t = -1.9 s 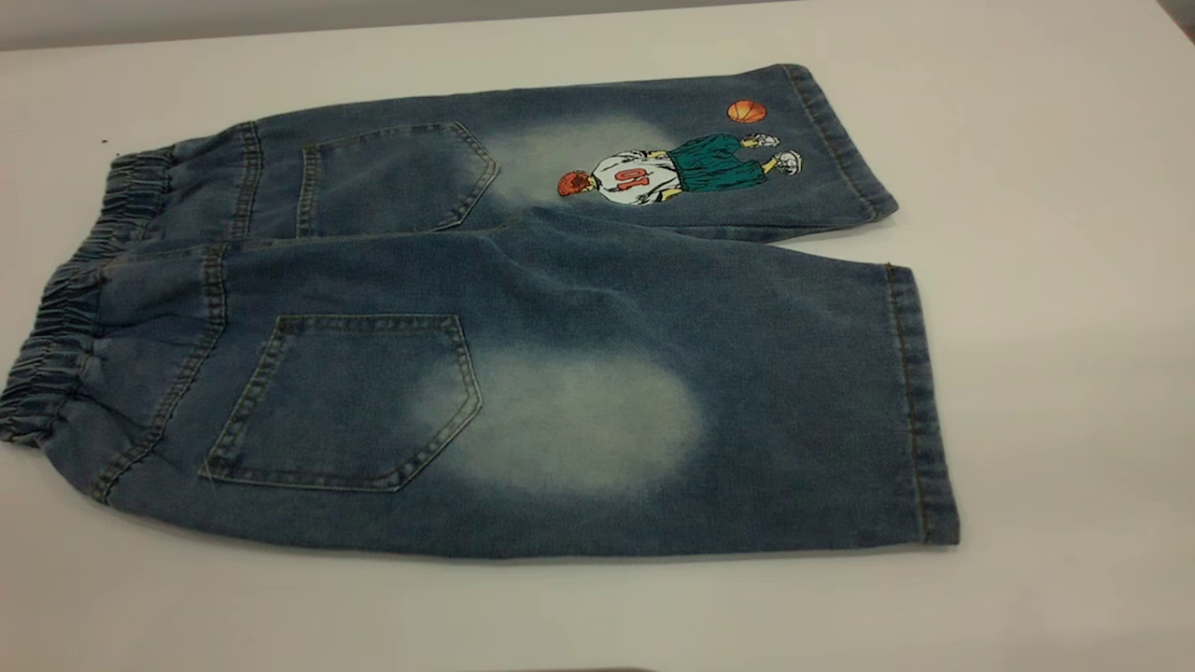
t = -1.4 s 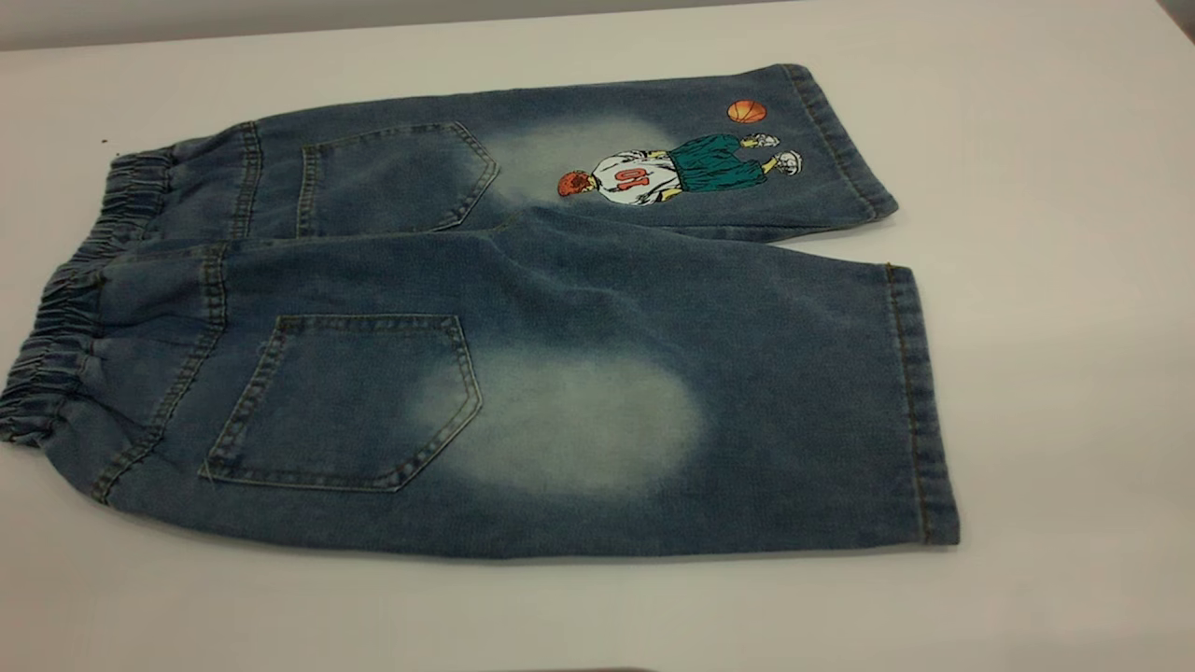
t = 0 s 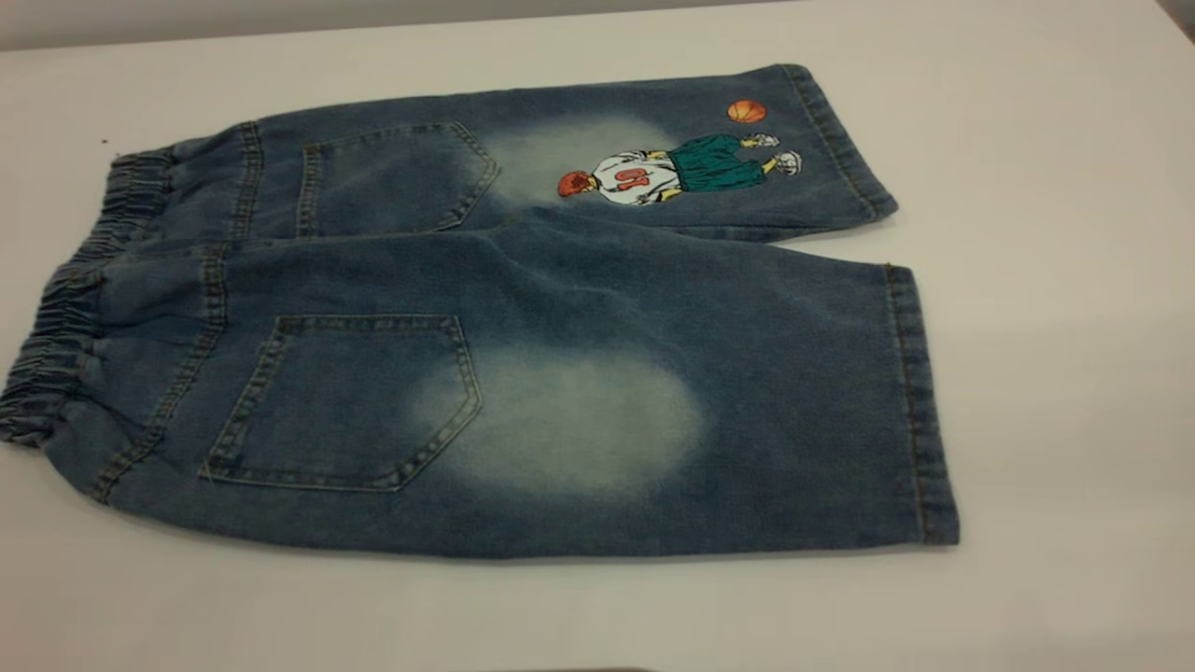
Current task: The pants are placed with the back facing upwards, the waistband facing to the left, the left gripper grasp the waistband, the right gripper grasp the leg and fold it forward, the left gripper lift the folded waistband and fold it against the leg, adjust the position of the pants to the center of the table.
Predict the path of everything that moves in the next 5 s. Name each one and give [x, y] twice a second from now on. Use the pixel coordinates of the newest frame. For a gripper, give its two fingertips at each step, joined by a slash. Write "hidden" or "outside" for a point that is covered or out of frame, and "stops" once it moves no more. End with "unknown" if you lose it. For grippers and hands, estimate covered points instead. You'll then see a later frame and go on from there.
robot's left gripper: outside outside outside outside outside/[94, 387] [72, 394]/[116, 388] [102, 366]/[117, 365] [71, 327]/[87, 326] [96, 284]/[111, 284] stops
robot's right gripper: outside outside outside outside outside outside [1113, 203]/[1170, 166] [903, 499]/[967, 422] [856, 587]/[919, 517] [786, 662]/[844, 579] [789, 652]/[822, 599]

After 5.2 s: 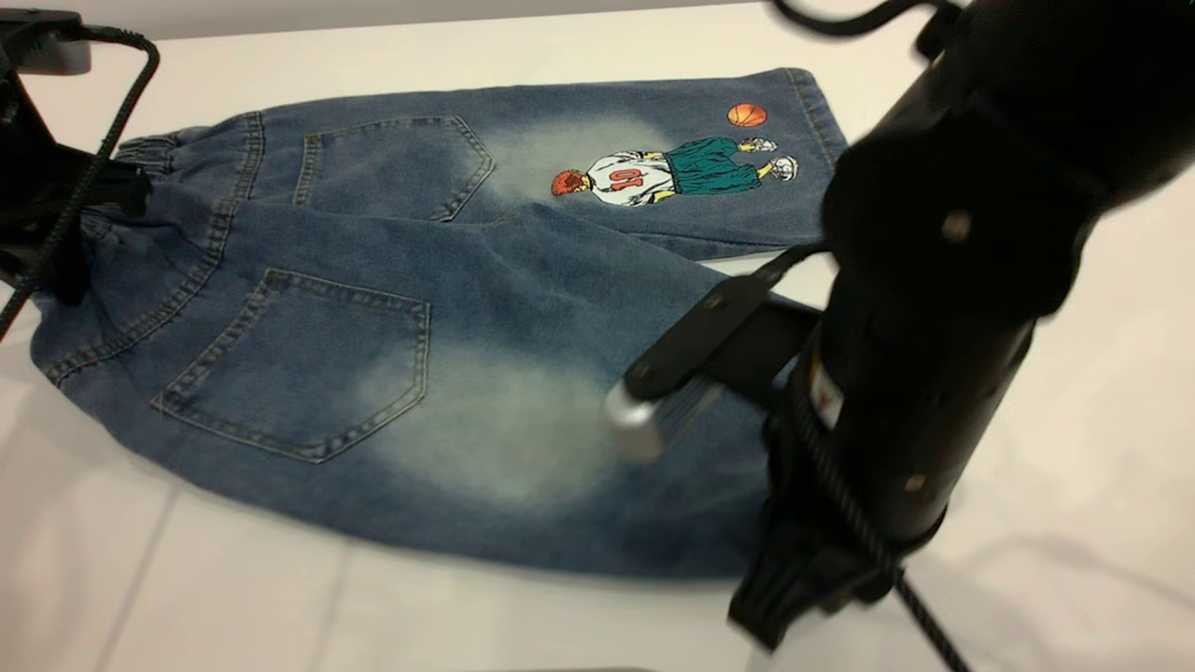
blue denim pants: [480, 321] [481, 252] [481, 182] [481, 129] [480, 140] [479, 150] [478, 157] [478, 157] [487, 159] [447, 158] [407, 157]
robot's left gripper: [101, 278]/[117, 278] [75, 166]/[92, 163] [149, 22]/[162, 13] [164, 30]/[170, 18] [192, 54]/[202, 33] outside [26, 87]/[111, 101] [116, 122]/[191, 121] [179, 154]/[214, 148] outside outside
robot's right gripper: [812, 608]/[820, 597] [874, 171]/[880, 167] [863, 2]/outside [926, 27]/[932, 25] [897, 40]/[925, 32] [825, 24]/[898, 15] [594, 65]/[668, 61] [566, 88]/[641, 81] [566, 87]/[641, 80] outside outside

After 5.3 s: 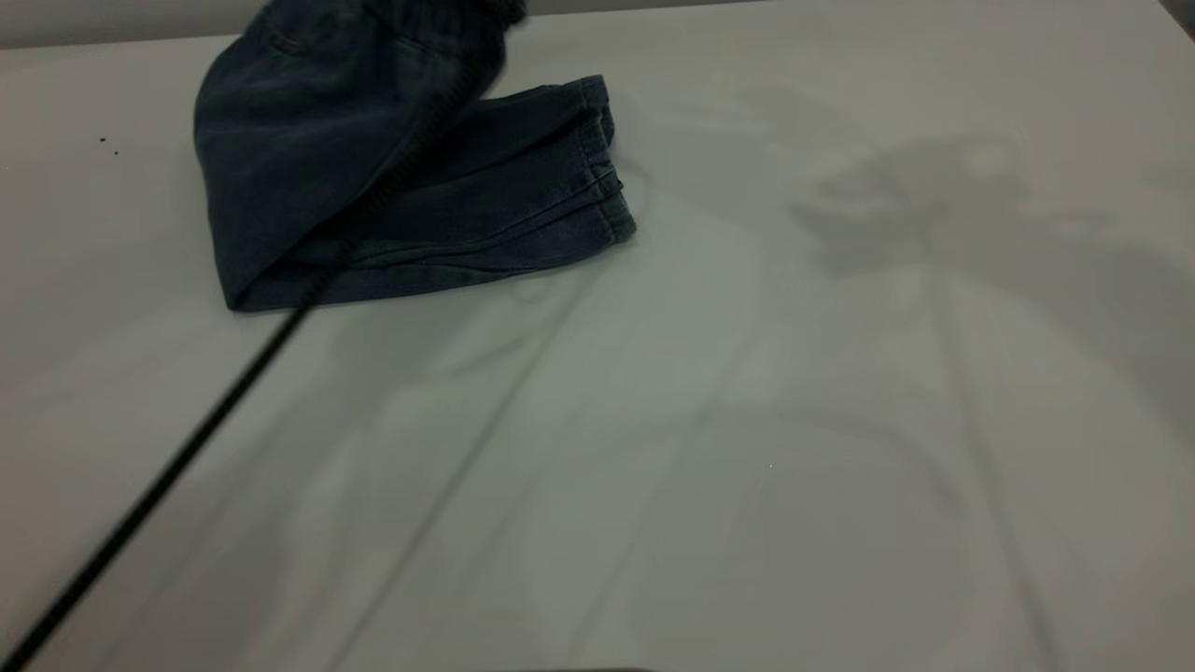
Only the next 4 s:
blue denim pants: [385, 157] [399, 167] [419, 180] [444, 192] [469, 200] [493, 209] [504, 213] stops
robot's left gripper: outside outside [395, 169]/[465, 196] [531, 197]/[586, 249] outside outside outside stops

